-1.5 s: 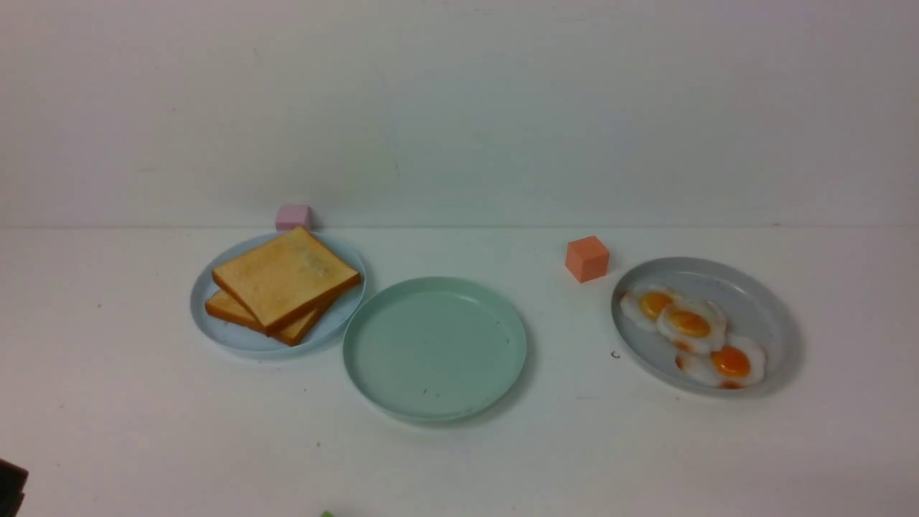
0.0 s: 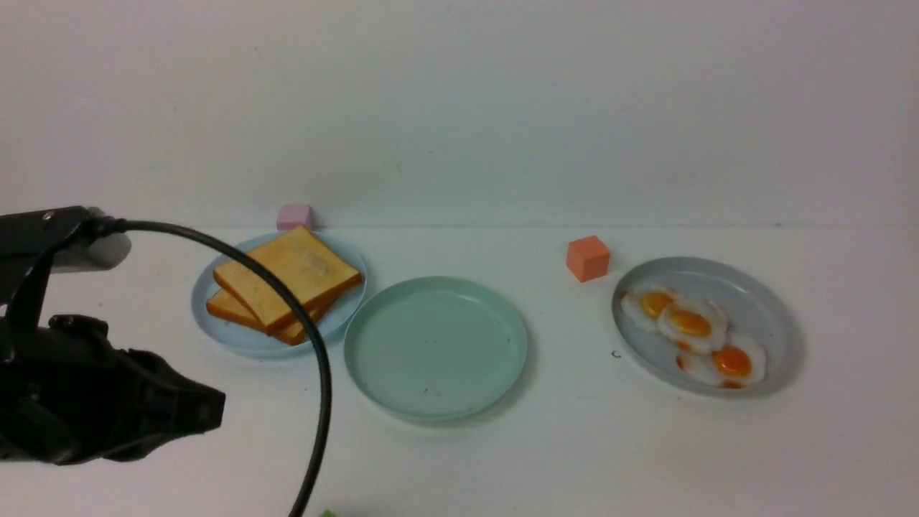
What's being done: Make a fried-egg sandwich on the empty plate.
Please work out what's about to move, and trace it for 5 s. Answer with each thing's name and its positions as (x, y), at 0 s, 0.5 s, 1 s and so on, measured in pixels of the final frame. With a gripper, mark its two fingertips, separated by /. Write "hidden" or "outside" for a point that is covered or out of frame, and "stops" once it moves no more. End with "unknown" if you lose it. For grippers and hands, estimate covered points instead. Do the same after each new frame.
toast slice: (287, 279) (287, 279) (287, 279) (287, 279) (287, 279) (287, 279) (288, 278) (289, 277) (291, 250) (348, 270) (442, 325)
robot's left gripper: (214, 410)/(214, 410) (299, 331)/(299, 331) (285, 280)/(286, 280) (280, 300)/(290, 305) (288, 272)/(302, 281) (278, 268)/(308, 295) (262, 291)/(293, 316) (267, 299)/(296, 324) (278, 303)/(290, 312) (404, 305)/(410, 313) (427, 356)/(433, 364)
robot's right gripper: outside (878, 399)/(879, 397) (850, 366)/(852, 363) (862, 363)/(866, 358) (870, 349)/(876, 342) (866, 355)/(873, 347) (865, 361)/(873, 351) (864, 362)/(874, 349) (863, 360)/(873, 348) (862, 361)/(873, 347) (857, 376)/(868, 362)

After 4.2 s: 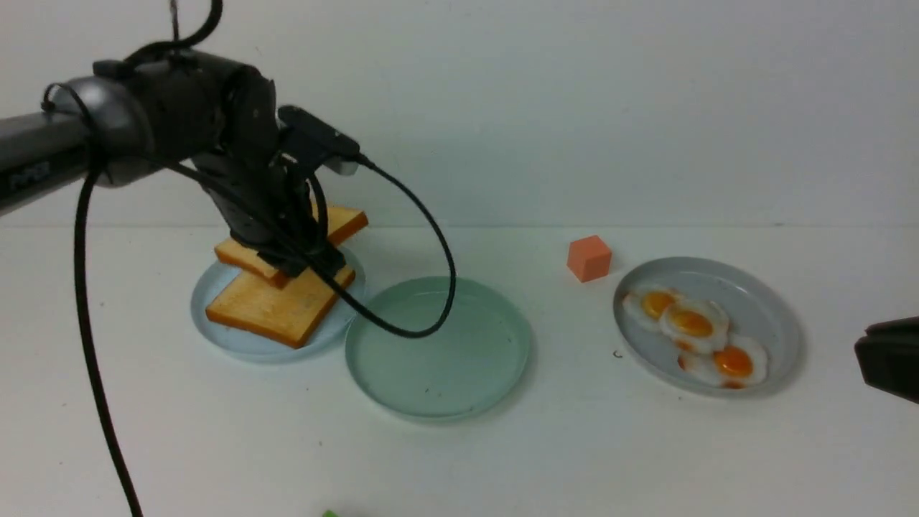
toast slice: (292, 237) (386, 292) (442, 330) (441, 352) stops
robot's left gripper: (292, 264)/(299, 270) (416, 359)/(422, 368) (427, 361)/(434, 372) (400, 346)/(435, 381) (369, 236)/(369, 236) (238, 315)/(238, 315) (223, 303)/(223, 303) (225, 304)/(225, 304) (223, 318)/(223, 318) (221, 326)/(221, 326) (221, 326)/(221, 326)
robot's right gripper: (863, 360)/(873, 348) (864, 371)/(874, 357) (855, 400)/(865, 384) (864, 435)/(875, 418) (754, 389)/(768, 377) (676, 354)/(709, 326) (668, 355)/(693, 322) (667, 339)/(685, 316) (659, 357)/(676, 334) (672, 349)/(691, 326) (671, 347)/(699, 312)

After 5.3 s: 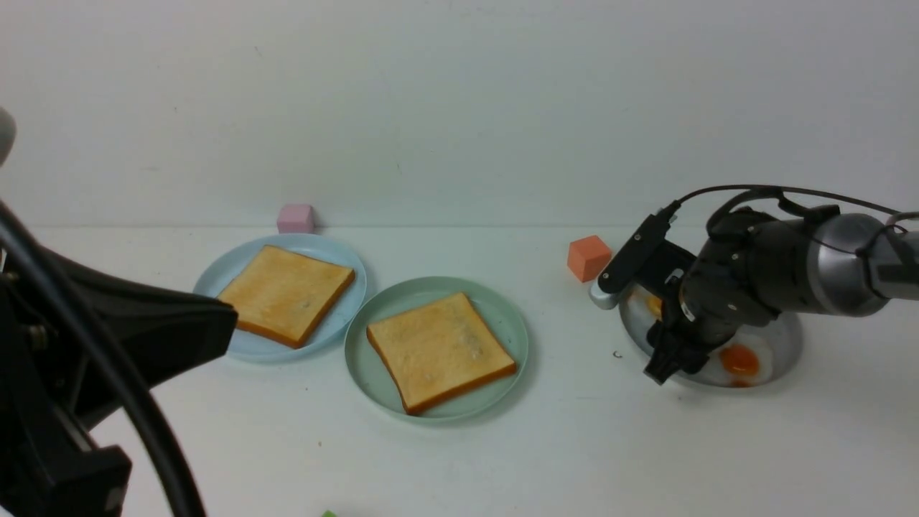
fried egg: hidden hidden hidden hidden hidden hidden (452, 316) (447, 332) (444, 345) stops
robot's left gripper: (221, 326)/(221, 326) (225, 330)/(225, 331) (225, 332)/(225, 333) (164, 303)/(164, 303) (41, 312)/(41, 312) (36, 317)/(37, 318) (32, 314)/(34, 315) (42, 323)/(45, 325) (164, 376)/(167, 377) (267, 360)/(267, 360) (316, 289)/(316, 289)
robot's right gripper: (671, 350)/(697, 315) (690, 337)/(698, 325) (719, 272)/(724, 264) (519, 271)/(527, 262) (448, 291)/(454, 283) (460, 304)/(466, 297) (447, 303)/(454, 295) (409, 316)/(445, 286) (492, 260)/(506, 247) (777, 275)/(778, 275) outside

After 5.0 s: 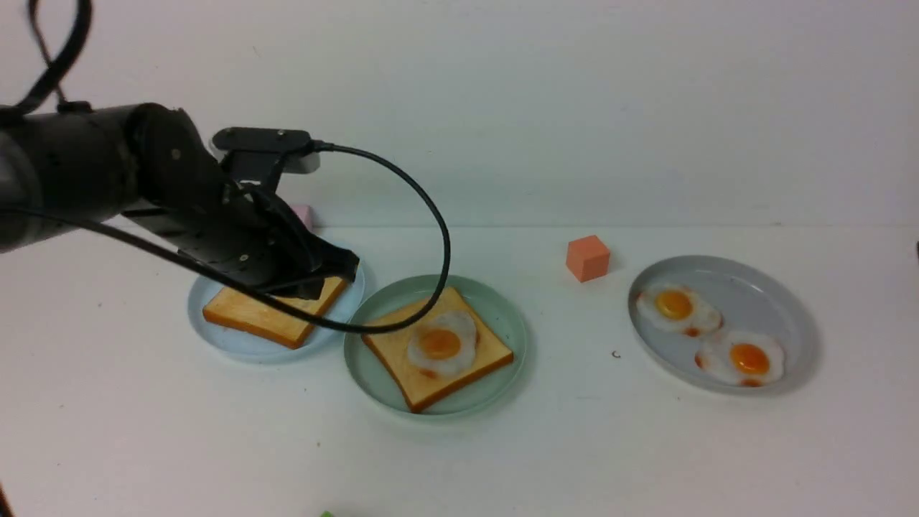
toast slice: (280, 296) (280, 296) (282, 294) (273, 263) (292, 240) (423, 304) (427, 315) (431, 326) (432, 332) stops
robot's left gripper: (316, 289)/(316, 289) (297, 289)/(337, 302) (303, 308)/(332, 320) (312, 308)/(314, 309) (317, 234)/(319, 235) (439, 333)/(441, 335) (441, 355)/(442, 357) (446, 349)/(447, 351) (447, 361)/(449, 364) (442, 348)/(464, 381) (423, 159)/(426, 161)

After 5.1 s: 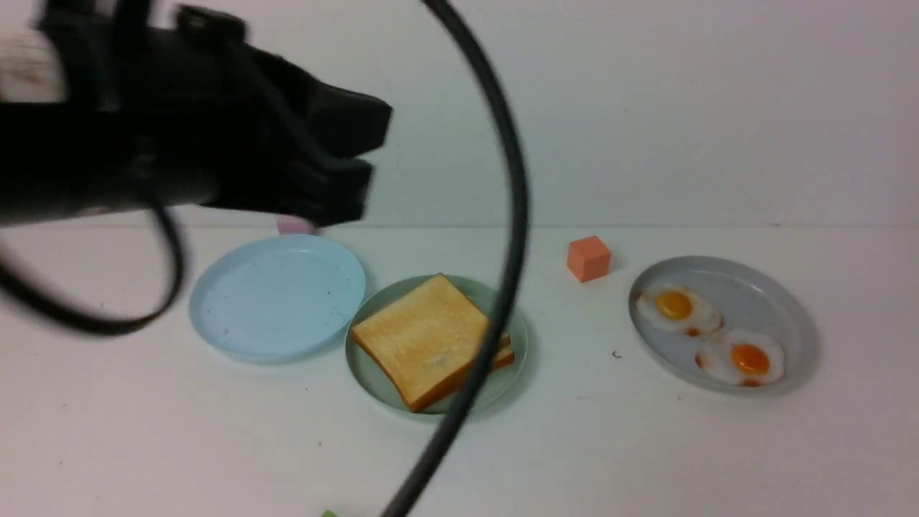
robot's left gripper: (361, 119)/(361, 119) (94, 402)/(94, 402) (141, 479)/(141, 479) (150, 500)/(150, 500) (150, 500)/(150, 500) (150, 500)/(151, 501) (148, 494)/(150, 496) outside outside stops

